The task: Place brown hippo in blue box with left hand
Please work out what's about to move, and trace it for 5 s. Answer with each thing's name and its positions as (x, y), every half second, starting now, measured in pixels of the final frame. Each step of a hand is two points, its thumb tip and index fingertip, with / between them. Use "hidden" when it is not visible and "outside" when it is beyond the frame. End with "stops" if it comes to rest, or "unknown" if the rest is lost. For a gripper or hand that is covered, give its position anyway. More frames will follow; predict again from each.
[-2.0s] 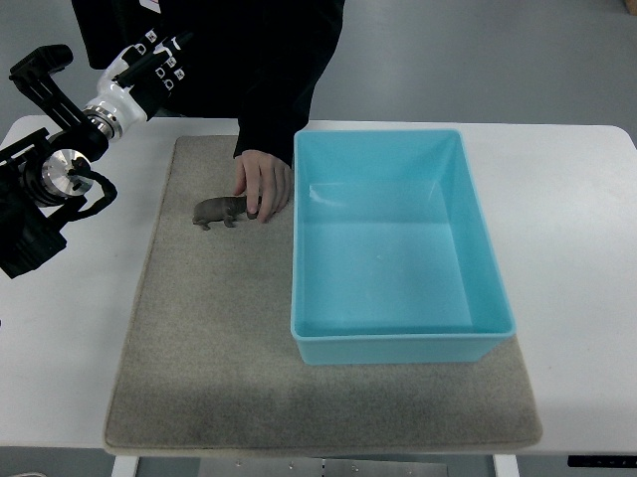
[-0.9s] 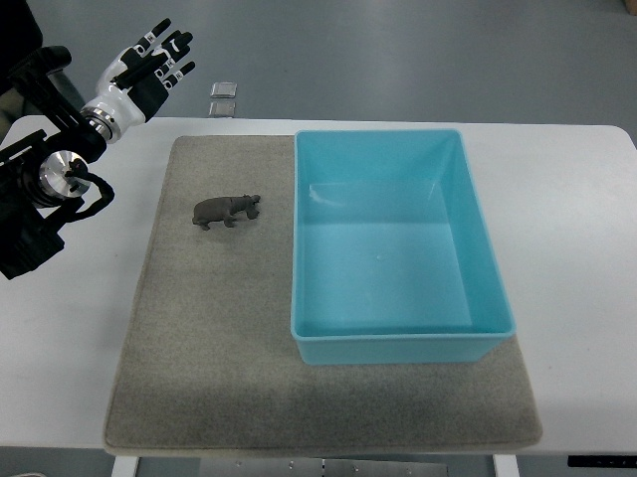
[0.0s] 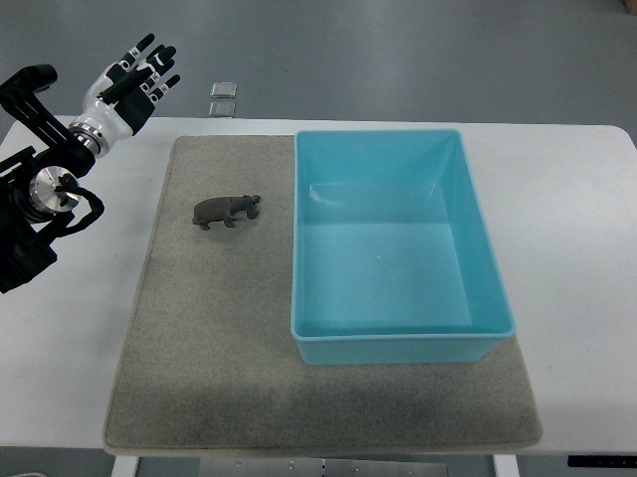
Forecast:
black and white robot hand: (173, 50)/(152, 36) (171, 39)/(154, 9) (187, 89)/(184, 33) (191, 132)/(201, 68) (193, 173)/(215, 105) (192, 206)/(225, 139) (191, 214)/(224, 159) (208, 224)/(235, 179) (213, 221)/(238, 186) (213, 223)/(238, 188) (215, 226)/(236, 196)

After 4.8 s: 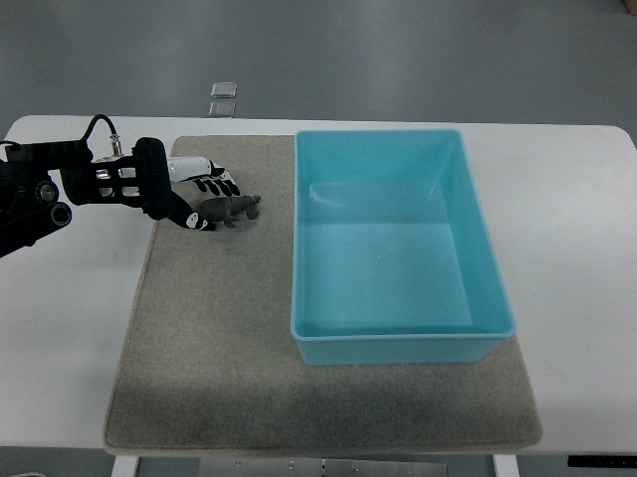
brown toy hippo: (226, 211) (228, 211) (228, 193) (232, 153) (298, 119) (389, 189) (409, 250) (404, 271) stops
black and white robot hand: (214, 228)/(239, 194) (216, 224)/(232, 200) (216, 206)/(233, 182) (221, 167)/(236, 140) (283, 135)/(302, 105) (370, 200)/(395, 175) (391, 259)/(417, 238) (386, 279)/(412, 259) (382, 262)/(425, 213) (372, 206)/(417, 123) (322, 97)/(314, 17)

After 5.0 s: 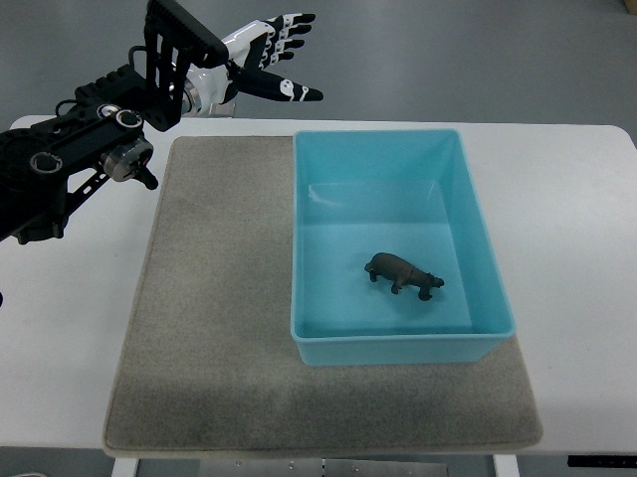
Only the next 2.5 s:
black and white robot hand: (321, 96)/(314, 17) (233, 35)/(209, 5) (173, 5)/(142, 0) (177, 25)/(144, 16) (181, 34)/(147, 23) (179, 32)/(145, 22)

